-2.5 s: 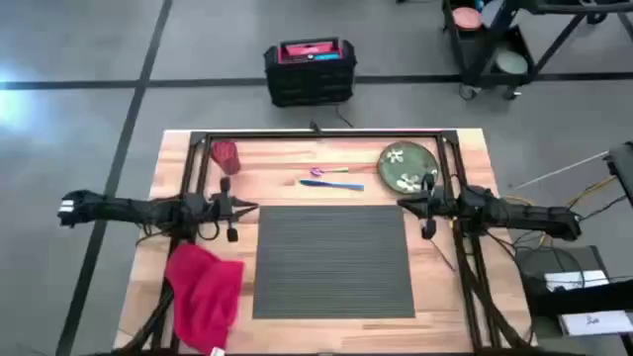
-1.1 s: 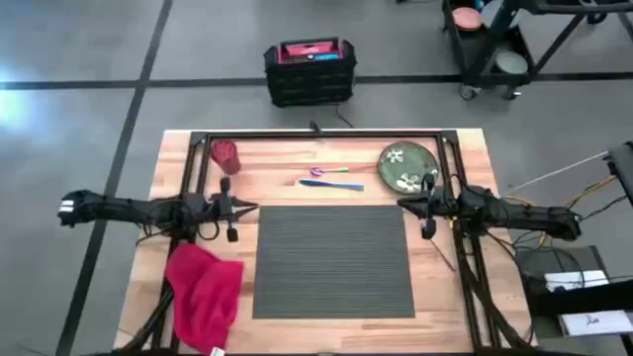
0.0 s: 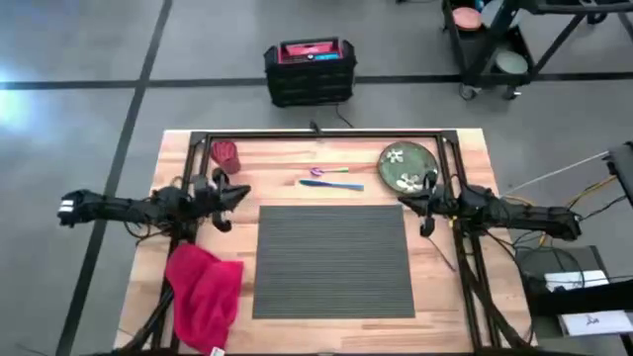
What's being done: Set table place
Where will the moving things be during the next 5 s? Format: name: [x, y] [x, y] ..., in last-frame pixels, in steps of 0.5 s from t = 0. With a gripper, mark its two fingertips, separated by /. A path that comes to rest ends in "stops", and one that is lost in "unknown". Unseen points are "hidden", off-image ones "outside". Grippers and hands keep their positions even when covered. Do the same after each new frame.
red cloth napkin: [205, 296] [205, 296] [205, 296] [205, 296] [206, 295] [225, 287] [279, 256] [276, 247] stops
left gripper: [250, 186]/[250, 189] [246, 228]/[239, 235] [241, 269]/[228, 281] [236, 305]/[221, 317] [236, 311]/[232, 315] [261, 290]/[258, 293] [297, 220]/[296, 223] [307, 201]/[306, 204] stops
right gripper: [398, 198]/[398, 200] [395, 201]/[395, 205] [393, 205]/[393, 210] [390, 208]/[390, 214] [390, 209]/[391, 217] [389, 211]/[392, 220] [371, 212]/[376, 225] [351, 222]/[354, 238] [333, 215]/[329, 235] [328, 213]/[323, 231] [332, 215]/[328, 226]

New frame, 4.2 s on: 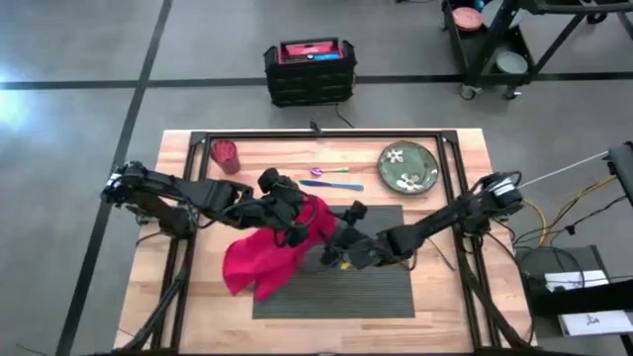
red cloth napkin: [276, 246] [276, 246] [277, 246] [282, 243] [295, 236] [319, 222] [339, 211] [328, 218] stops
left gripper: [309, 200]/[308, 203] [308, 201]/[307, 203] [308, 201]/[307, 204] [308, 202]/[308, 205] [310, 201]/[310, 204] [312, 191]/[312, 194] [311, 184]/[311, 187] [310, 203]/[310, 206] [312, 213]/[309, 224] [315, 223]/[309, 243] [315, 223]/[311, 238]
right gripper: [326, 212]/[319, 233] [330, 214]/[325, 229] [333, 215]/[330, 224] [343, 212]/[341, 216] [362, 199]/[361, 203] [385, 181]/[385, 185] [394, 179]/[394, 183] [382, 201]/[382, 205] [374, 206]/[374, 210] [367, 212]/[367, 216] [367, 212]/[367, 216]

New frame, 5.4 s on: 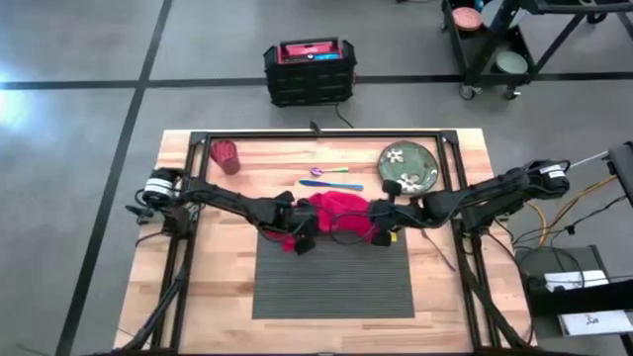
red cloth napkin: [329, 217] [327, 217] [328, 206] [334, 187] [331, 177] [331, 177] [331, 177] [331, 198] [331, 234] [331, 261] [330, 267]
left gripper: [315, 222]/[313, 234] [308, 222]/[308, 224] [281, 197]/[281, 200] [270, 168]/[270, 171] [260, 149]/[260, 152] [261, 163]/[261, 166] [263, 176]/[263, 179] [266, 213]/[265, 216] [270, 265]/[269, 268] [273, 309]/[271, 312] [271, 320]/[269, 323]
right gripper: [367, 212]/[367, 216] [370, 209]/[370, 213] [386, 184]/[386, 188] [405, 156]/[405, 160] [408, 136]/[408, 140] [408, 147]/[408, 151] [409, 159]/[409, 163] [408, 194]/[408, 198] [406, 246]/[407, 250] [403, 293]/[404, 297] [398, 308]/[399, 312]

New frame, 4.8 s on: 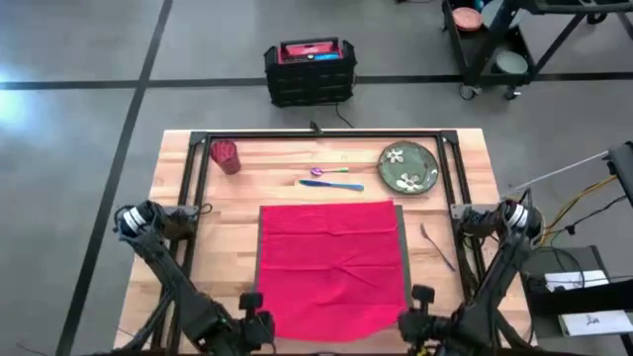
red cloth napkin: [331, 269] [329, 263] [327, 255] [326, 252] [326, 249] stops
left gripper: [272, 327]/[270, 330] [271, 308]/[269, 311] [271, 274]/[269, 277] [274, 259]/[272, 262] [274, 246]/[272, 249] [272, 234]/[270, 237] [271, 230]/[269, 233] [270, 226]/[269, 230] [271, 222]/[267, 232] [270, 224]/[267, 235] [267, 233]/[265, 247]
right gripper: [401, 316]/[402, 320] [394, 296]/[395, 300] [383, 264]/[384, 268] [380, 250]/[381, 254] [382, 238]/[383, 242] [382, 226]/[383, 230] [382, 226]/[383, 230] [382, 224]/[382, 230] [386, 219]/[380, 231] [389, 216]/[384, 232] [386, 231]/[385, 247]

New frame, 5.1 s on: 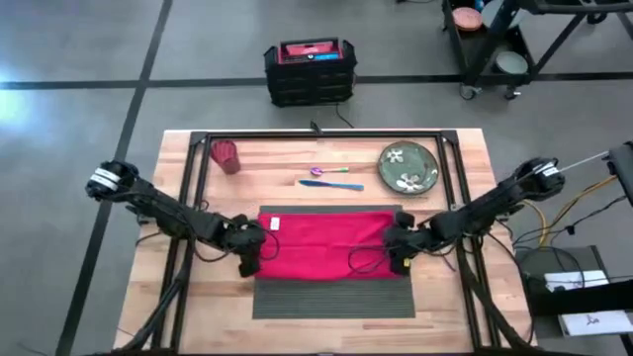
left gripper: [266, 234]/[264, 249] [274, 232]/[273, 250] [276, 237]/[274, 254] [278, 237]/[276, 254] [280, 236]/[278, 253] [279, 240]/[277, 250] [278, 240]/[277, 244] [277, 232]/[277, 236] [275, 228]/[275, 232] [271, 229]/[271, 233] [267, 230]/[267, 234]
right gripper: [386, 233]/[385, 250] [377, 233]/[377, 251] [377, 230]/[377, 249] [375, 235]/[376, 252] [375, 242]/[375, 249] [375, 244]/[375, 248] [376, 241]/[376, 245] [380, 232]/[380, 236] [384, 228]/[384, 232] [391, 229]/[391, 233] [398, 230]/[398, 234]

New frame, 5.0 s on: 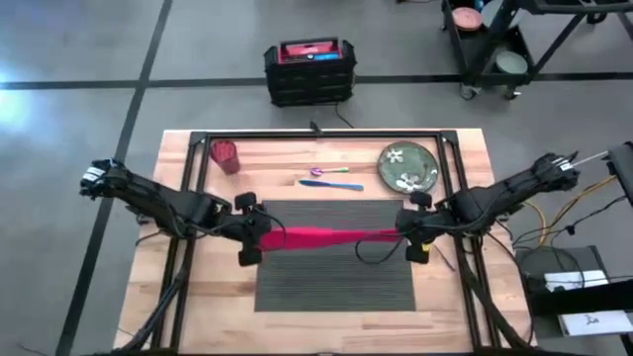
red cloth napkin: [328, 237] [332, 268] [334, 275] [336, 270] stops
left gripper: [267, 230]/[267, 234] [268, 259]/[267, 263] [270, 259]/[269, 263] [270, 251]/[269, 258] [271, 248]/[269, 259] [271, 253]/[268, 266] [271, 259]/[267, 272] [281, 263]/[277, 275] [299, 267]/[296, 274] [314, 270]/[313, 274] [318, 269]/[316, 273]
right gripper: [398, 230]/[398, 234] [404, 256]/[404, 260] [402, 257]/[402, 261] [401, 248]/[401, 256] [400, 246]/[400, 259] [395, 254]/[395, 267] [389, 261]/[390, 275] [390, 262]/[392, 276] [397, 259]/[400, 273] [402, 256]/[406, 268] [402, 256]/[405, 264]

